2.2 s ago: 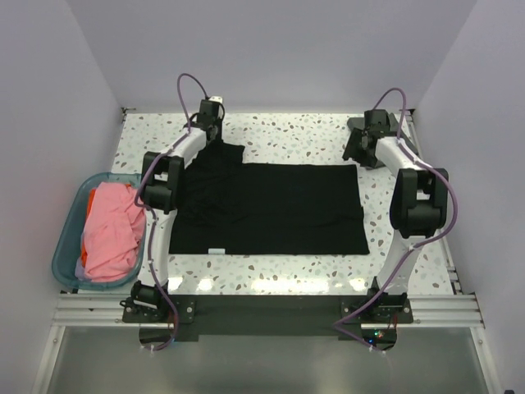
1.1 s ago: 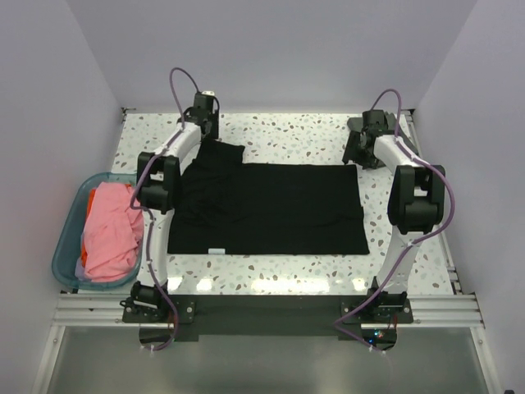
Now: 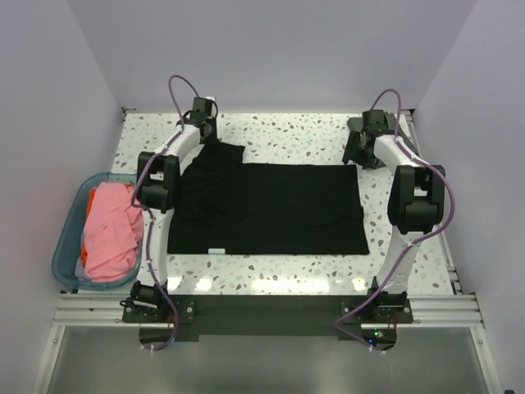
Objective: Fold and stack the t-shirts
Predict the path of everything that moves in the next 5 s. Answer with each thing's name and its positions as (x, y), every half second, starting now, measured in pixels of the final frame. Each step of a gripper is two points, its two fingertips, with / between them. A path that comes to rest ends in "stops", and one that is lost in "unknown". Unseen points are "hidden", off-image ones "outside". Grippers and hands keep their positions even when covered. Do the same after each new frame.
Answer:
black t-shirt: (266, 205) (266, 205) (264, 203) (264, 200) (263, 200) (263, 204) (262, 210) (262, 215) stops
robot's left gripper: (212, 141)/(212, 141) (212, 136)/(212, 136) (214, 130)/(214, 130) (214, 125)/(214, 125) (205, 123)/(205, 123) (193, 150)/(193, 150) (186, 176)/(186, 176) (177, 212)/(186, 205) (198, 180)/(204, 177) (204, 206)/(205, 205) (205, 203)/(205, 203)
robot's right gripper: (347, 163)/(363, 167) (349, 166)/(360, 169) (350, 166)/(356, 167) (352, 163)/(352, 163) (358, 162)/(358, 163) (360, 174)/(360, 174) (363, 189)/(364, 189) (360, 201)/(368, 206) (340, 194)/(349, 198) (346, 206)/(348, 208) (353, 208)/(357, 211)

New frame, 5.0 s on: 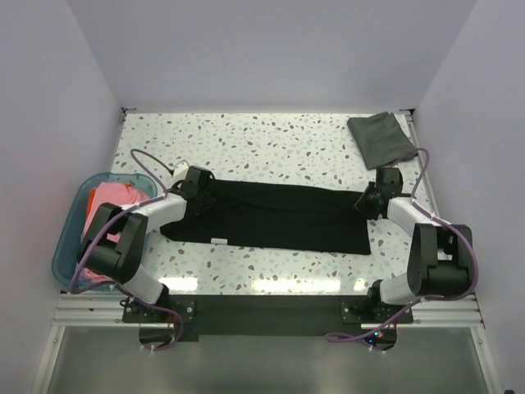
robot's left gripper: (205, 203)/(205, 203) (195, 196)/(204, 191) (199, 184)/(210, 180) (191, 193)/(198, 190) (188, 187)/(201, 181) (182, 184)/(194, 177) (181, 189)/(193, 182) (183, 198)/(193, 192) (184, 200)/(193, 194) (184, 200)/(193, 194) (189, 201)/(193, 199)
robot's right gripper: (353, 208)/(357, 211) (332, 200)/(341, 203) (325, 203)/(334, 206) (288, 202)/(298, 201) (239, 196)/(250, 191) (223, 194)/(233, 189) (225, 199)/(228, 198) (225, 200)/(228, 199) (228, 205)/(228, 204) (232, 215)/(232, 214) (230, 222)/(237, 218)

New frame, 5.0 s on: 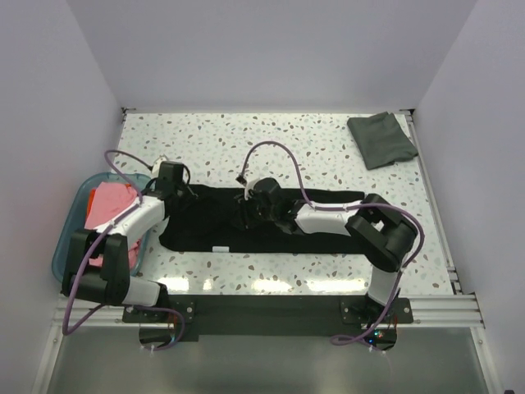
black t-shirt: (266, 221) (266, 221) (263, 212) (235, 206) (229, 204) (229, 204) (229, 204) (232, 206) stops
robot's left gripper: (188, 201)/(193, 198) (205, 213)/(208, 211) (204, 194)/(206, 192) (213, 141)/(228, 136) (219, 115)/(240, 110) (205, 200)/(212, 195) (193, 246)/(204, 237) (207, 259)/(218, 253) (216, 284)/(230, 277) (217, 286)/(226, 281) (223, 287)/(223, 287)
robot's right gripper: (230, 222)/(236, 219) (260, 201)/(270, 198) (309, 203)/(320, 203) (249, 238)/(262, 237) (245, 223)/(263, 221) (268, 256)/(281, 252) (266, 269)/(275, 266) (283, 268)/(285, 268) (282, 271)/(291, 268) (281, 270)/(292, 267) (283, 271)/(284, 271)

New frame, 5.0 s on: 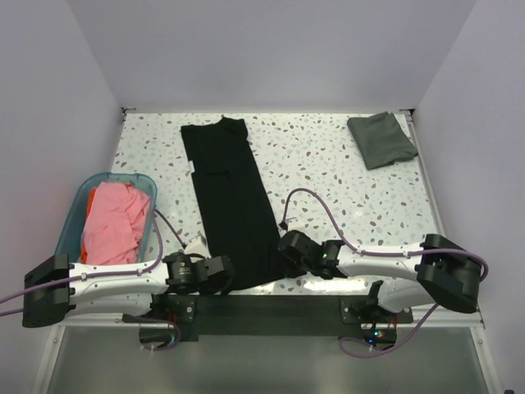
black t-shirt: (234, 206) (238, 202) (232, 183) (232, 174) (232, 174) (232, 174) (232, 174) (232, 174) (232, 174) (234, 177) (243, 192)
robot's left gripper: (223, 287)/(223, 287) (226, 268)/(226, 268) (212, 217)/(212, 217) (209, 191)/(209, 191) (196, 189)/(213, 176) (221, 185)/(221, 185) (218, 184)/(218, 184) (209, 173)/(210, 172) (209, 156)/(210, 156) (212, 183)/(212, 183) (219, 192)/(219, 192)
robot's right gripper: (282, 271)/(283, 270) (288, 263)/(289, 263) (261, 201)/(262, 200) (258, 173)/(259, 172) (252, 165)/(268, 163) (255, 175)/(265, 173) (247, 169)/(255, 167) (249, 163)/(262, 160) (243, 160)/(257, 156) (243, 179)/(256, 173) (255, 203)/(270, 201)

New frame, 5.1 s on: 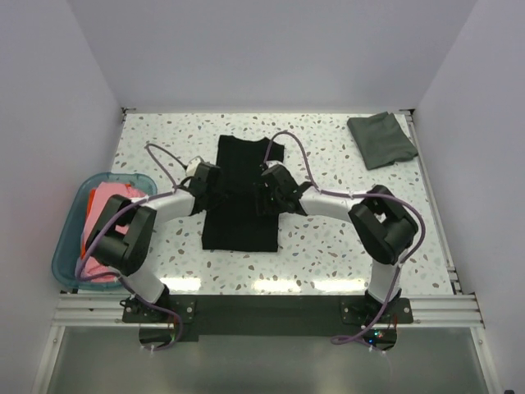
black t-shirt: (245, 195) (253, 208) (258, 209) (260, 209) (261, 209) (261, 209) (261, 209) (262, 210) (267, 220) (269, 216) (268, 202)
robot's left gripper: (221, 200)/(221, 200) (218, 206)/(221, 205) (210, 212)/(220, 208) (212, 234)/(223, 230) (212, 250)/(227, 246) (217, 260)/(228, 255) (222, 266)/(233, 262) (232, 265)/(235, 264) (232, 278)/(232, 278) (235, 258)/(235, 258) (232, 217)/(232, 217)
robot's right gripper: (256, 212)/(271, 209) (267, 222)/(282, 221) (275, 213)/(285, 212) (285, 209)/(290, 209) (287, 199)/(298, 200) (295, 248)/(307, 248) (297, 257)/(308, 258) (296, 259)/(300, 259) (299, 278)/(299, 278) (307, 260)/(307, 260) (303, 223)/(303, 223)

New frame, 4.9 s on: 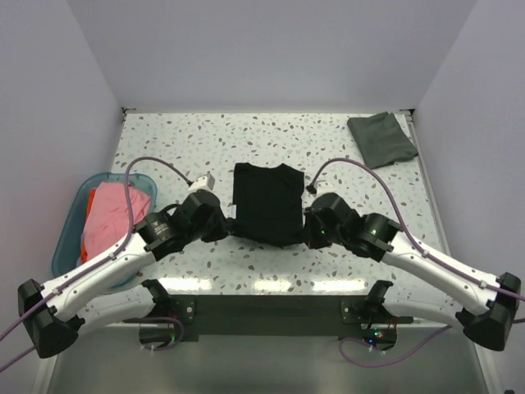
black t-shirt: (268, 204) (267, 193) (267, 183) (268, 183) (270, 182) (273, 182) (273, 182) (274, 184) (273, 183) (294, 172) (330, 155)
robot's left gripper: (232, 229)/(232, 229) (238, 174)/(238, 174) (231, 150)/(244, 143) (249, 153)/(251, 152) (245, 153)/(247, 152) (240, 138)/(247, 136) (277, 175)/(282, 175) (285, 196)/(289, 197) (287, 193)/(291, 194) (259, 151)/(264, 151) (238, 182)/(243, 183)
robot's right gripper: (303, 237)/(303, 237) (296, 172)/(296, 172) (297, 153)/(318, 159) (275, 168)/(285, 169) (288, 180)/(292, 181) (294, 167)/(311, 171) (302, 170)/(319, 175) (299, 177)/(315, 182) (294, 182)/(295, 182) (315, 163)/(316, 163) (355, 138)/(356, 137)

